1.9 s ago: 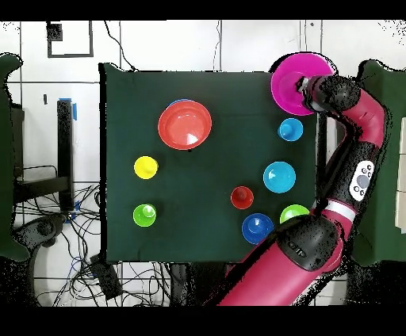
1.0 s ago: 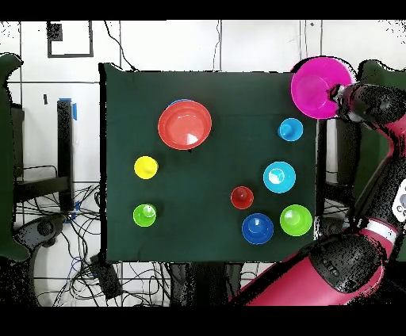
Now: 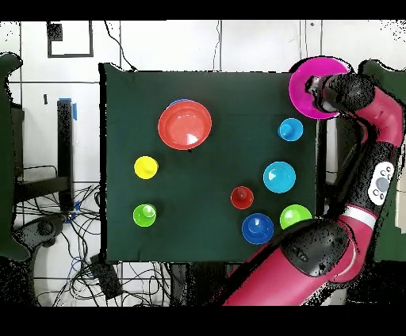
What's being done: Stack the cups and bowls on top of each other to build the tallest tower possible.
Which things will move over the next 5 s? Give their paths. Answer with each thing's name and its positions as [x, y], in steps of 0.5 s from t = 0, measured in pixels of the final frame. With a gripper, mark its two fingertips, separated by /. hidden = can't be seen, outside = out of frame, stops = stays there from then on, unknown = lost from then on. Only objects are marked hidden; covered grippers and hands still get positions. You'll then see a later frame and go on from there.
magenta bowl: [320, 87] [313, 86] [311, 86] [310, 85] [310, 85] [310, 85] [310, 84] [306, 85] [296, 81] [291, 80] [291, 80]
gripper: [305, 83]/[316, 87] [290, 81]/[301, 85] [290, 81]/[300, 86] [289, 79]/[299, 85] [291, 79]/[301, 85] [291, 79]/[301, 85] [289, 78]/[299, 84] [287, 78]/[297, 84] [275, 77]/[285, 83] stops

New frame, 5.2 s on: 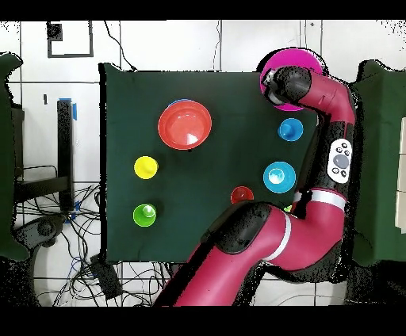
magenta bowl: [291, 80] [284, 80] [275, 82] [268, 85] [266, 88] [268, 99] [268, 101] [268, 101] [268, 101] [268, 101] [270, 97]
light blue cup: [291, 129] [291, 129] [291, 129] [291, 129] [291, 129] [295, 134] [294, 133] [294, 133] [294, 132] [297, 128] [296, 123]
gripper: [272, 79]/[282, 85] [263, 84]/[273, 90] [256, 93]/[266, 100] [249, 99]/[258, 107] [254, 102]/[263, 110] [283, 114]/[290, 124] [288, 112]/[296, 122] [287, 113]/[295, 122] [288, 112]/[296, 121] [288, 109]/[295, 118] [290, 105]/[297, 114]

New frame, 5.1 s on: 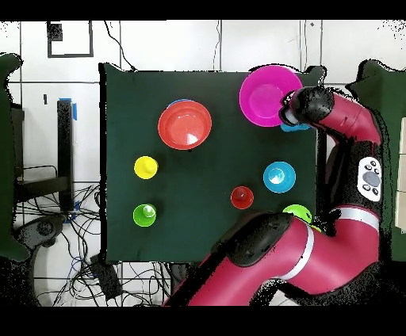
magenta bowl: [271, 96] [278, 86] [279, 86] [268, 95] [264, 106] [266, 112] [261, 115] [254, 116] [252, 121] [246, 129] [238, 131]
light blue cup: [296, 122] hidden [301, 112] [296, 120] [295, 129] [299, 135] [296, 139] [291, 139] [289, 145] [281, 152] [271, 153]
gripper: [293, 105]/[298, 110] [302, 98]/[303, 99] [303, 98]/[303, 98] [290, 112]/[290, 112] [292, 118]/[292, 118] [294, 124]/[294, 124] [291, 127]/[291, 127] [283, 126]/[283, 126] [284, 132]/[284, 132] [274, 141]/[274, 141] [262, 141]/[262, 141]

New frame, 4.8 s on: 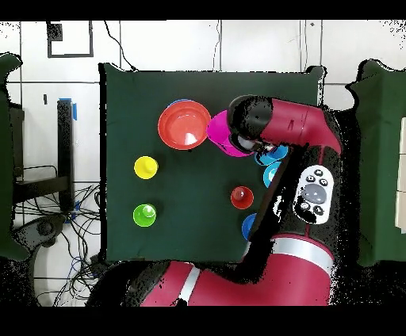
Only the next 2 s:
gripper: [265, 142]/[265, 142] [263, 142]/[263, 142] [275, 143]/[275, 143] [274, 141]/[274, 141] [263, 139]/[263, 139]

